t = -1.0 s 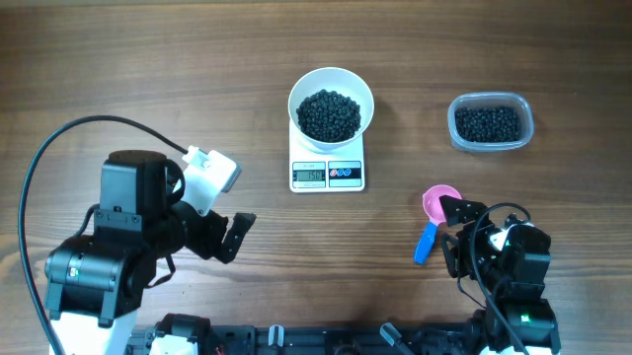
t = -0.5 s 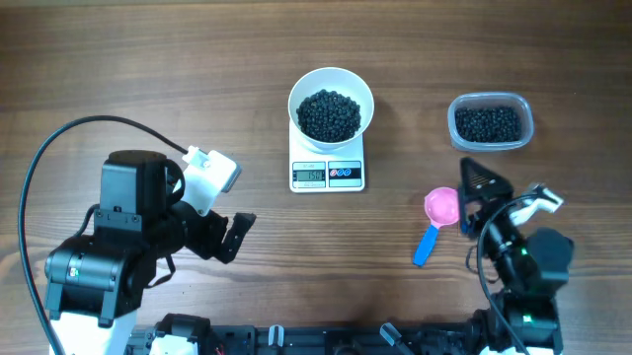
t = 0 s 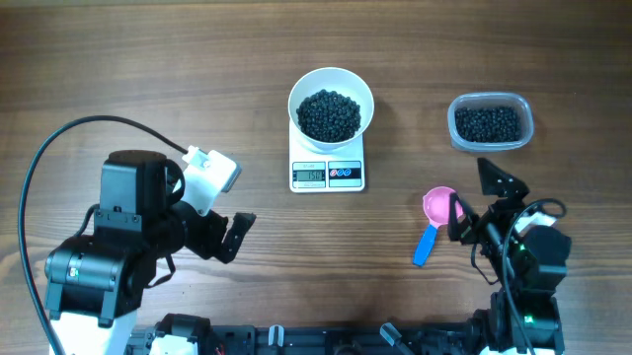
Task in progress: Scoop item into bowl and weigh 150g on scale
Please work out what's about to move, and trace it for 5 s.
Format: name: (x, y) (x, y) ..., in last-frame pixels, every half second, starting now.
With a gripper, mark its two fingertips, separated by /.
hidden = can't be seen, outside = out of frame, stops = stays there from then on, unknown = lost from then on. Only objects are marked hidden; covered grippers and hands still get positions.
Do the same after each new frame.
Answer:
robot's right gripper: (479, 160)/(454, 193) (462, 155)/(490, 160) (460, 172)/(516, 160) (463, 177)/(524, 166) (451, 184)/(506, 174) (445, 186)/(499, 175) stops

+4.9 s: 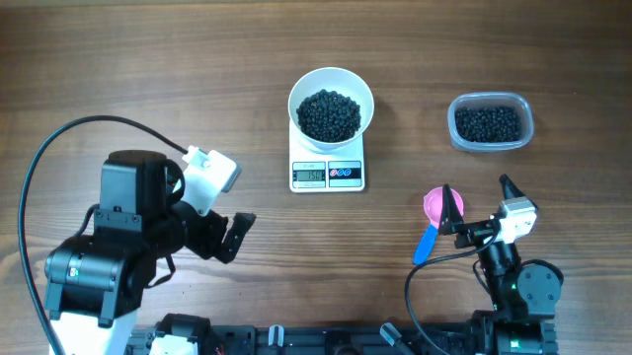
robot's left gripper: (205, 187)/(252, 219) (205, 187)/(252, 219) (198, 187)/(249, 215) (168, 179)/(225, 182) (162, 191)/(214, 187) (166, 189)/(215, 186) stops

